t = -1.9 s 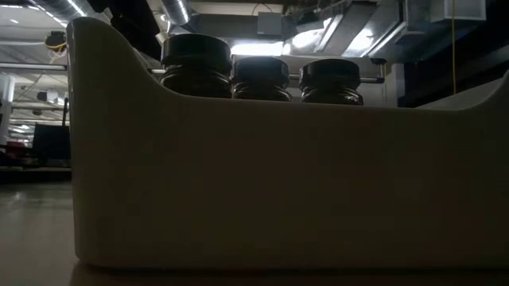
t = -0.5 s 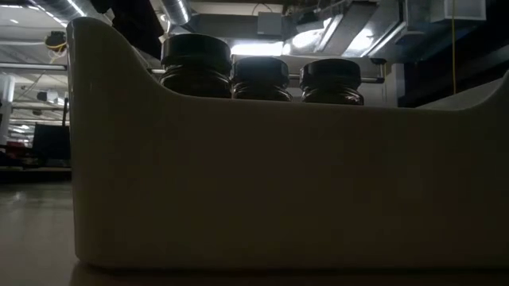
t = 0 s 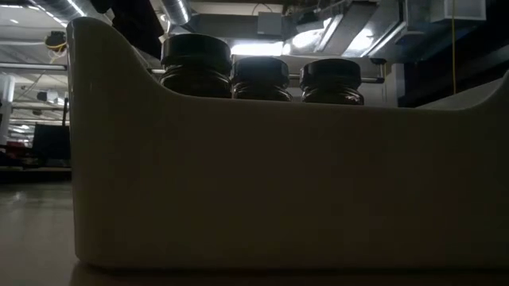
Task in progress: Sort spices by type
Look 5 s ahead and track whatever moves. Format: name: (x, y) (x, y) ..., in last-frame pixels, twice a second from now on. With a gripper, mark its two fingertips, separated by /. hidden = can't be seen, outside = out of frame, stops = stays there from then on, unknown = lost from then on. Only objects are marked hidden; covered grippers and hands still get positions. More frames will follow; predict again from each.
large glass spice jar with black lid: hidden (436, 6) (356, 3) (374, 16) (407, 53) (415, 87) (420, 113) (422, 123) (419, 130) stops
right gripper: outside outside outside outside outside (379, 22)/(464, 16) (375, 39)/(460, 31) (373, 42)/(460, 37) (362, 44)/(465, 38) (382, 17)/(425, 12) outside

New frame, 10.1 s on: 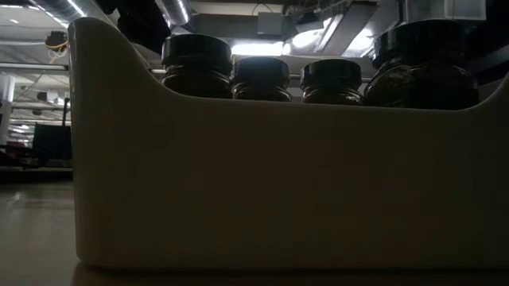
left gripper: (161, 56)/(171, 49) (159, 59)/(166, 52) (159, 53)/(168, 46) (161, 53)/(171, 48) (162, 86)/(180, 82) (165, 109)/(187, 105) (167, 115)/(189, 111) stops
right gripper: outside (465, 56)/(493, 52) (360, 79)/(383, 79) (312, 103)/(342, 103) (288, 126)/(319, 126) (274, 147)/(305, 147) (270, 157)/(301, 157) (270, 161)/(299, 161) (270, 163)/(298, 163) (270, 163)/(298, 163) (272, 167)/(298, 167)

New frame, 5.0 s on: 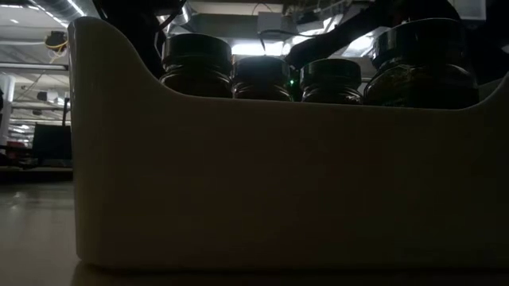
left gripper: (167, 115)/(189, 111) (165, 94)/(184, 89) (163, 73)/(178, 66) (161, 52)/(173, 44) outside outside outside outside outside outside outside
right gripper: (272, 167)/(298, 167) (292, 142)/(318, 142) (312, 117)/(338, 117) (332, 91)/(358, 91) (327, 76)/(350, 81) (321, 60)/(343, 71) (316, 52)/(336, 66) (312, 54)/(332, 67) (310, 55)/(330, 68) stops

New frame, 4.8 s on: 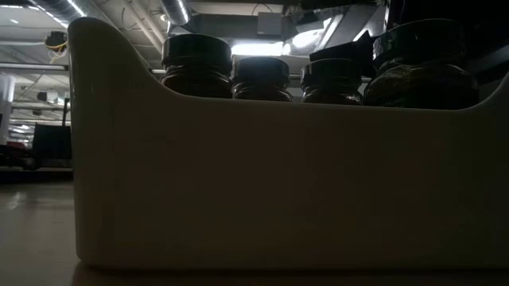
left gripper: outside outside (169, 73)/(187, 68) (192, 81)/(212, 77) (226, 97)/(250, 95) (233, 123)/(262, 123) (227, 140)/(260, 140) (223, 151)/(258, 151) (225, 150)/(260, 150) (227, 146)/(261, 146) (231, 122)/(262, 122)
right gripper: (310, 55)/(330, 68) (309, 48)/(328, 58) (300, 30)/(327, 38) (329, 55)/(360, 59) (375, 102)/(406, 102) (378, 116)/(410, 116) stops

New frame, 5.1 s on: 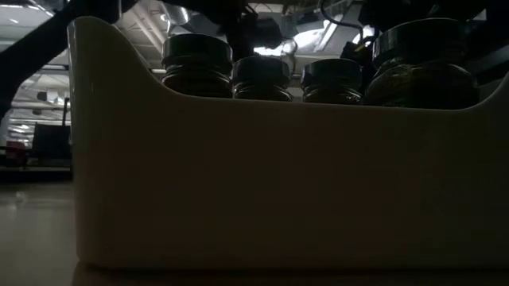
left gripper: (232, 115)/(262, 115) (216, 95)/(243, 95) (179, 99)/(206, 99) (165, 115)/(192, 115) (163, 119)/(191, 119) (165, 113)/(192, 113) (169, 99)/(195, 99) (180, 79)/(205, 76) (208, 62)/(217, 61) (259, 47)/(232, 57) (270, 52)/(244, 60)
right gripper: (378, 119)/(410, 119) (378, 121)/(410, 121) (368, 136)/(396, 136) (369, 152)/(397, 152) (379, 161)/(405, 161) (382, 163)/(406, 163) (354, 143)/(378, 143) (342, 96)/(365, 99) (317, 62)/(338, 71) (270, 49)/(289, 65) (267, 48)/(287, 65)

